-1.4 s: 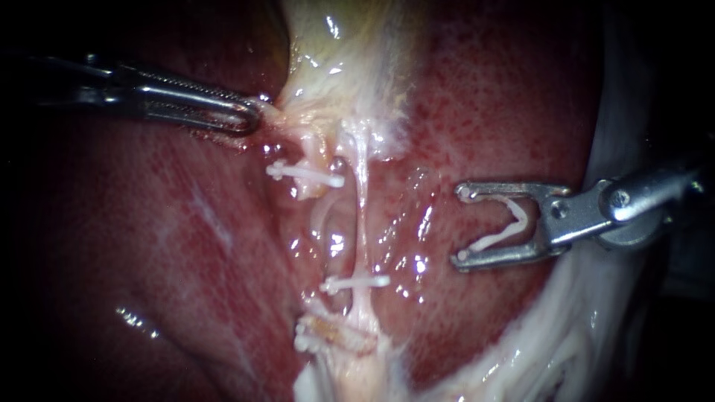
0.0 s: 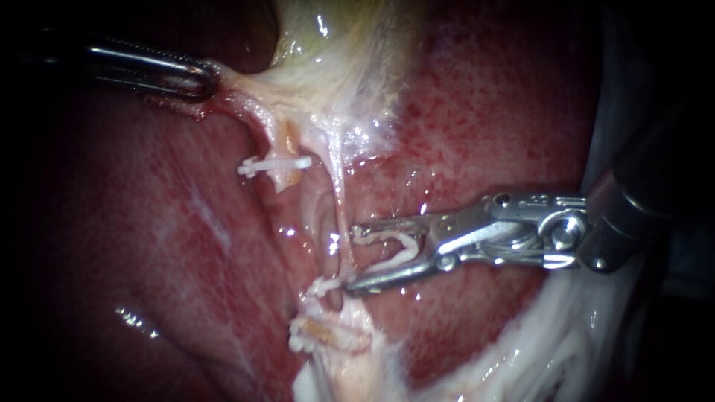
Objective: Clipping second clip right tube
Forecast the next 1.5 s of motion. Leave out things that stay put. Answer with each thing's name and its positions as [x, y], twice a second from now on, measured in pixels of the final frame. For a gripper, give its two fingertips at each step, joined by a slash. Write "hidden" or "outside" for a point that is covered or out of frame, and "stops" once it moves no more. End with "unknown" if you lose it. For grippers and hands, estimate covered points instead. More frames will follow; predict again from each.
white surgical clip: [385, 254] [360, 261] [346, 270] [345, 280]
right gripper: [352, 232]/[344, 288] [322, 245]/[324, 291] [305, 260]/[313, 301] [303, 275]/[314, 313]

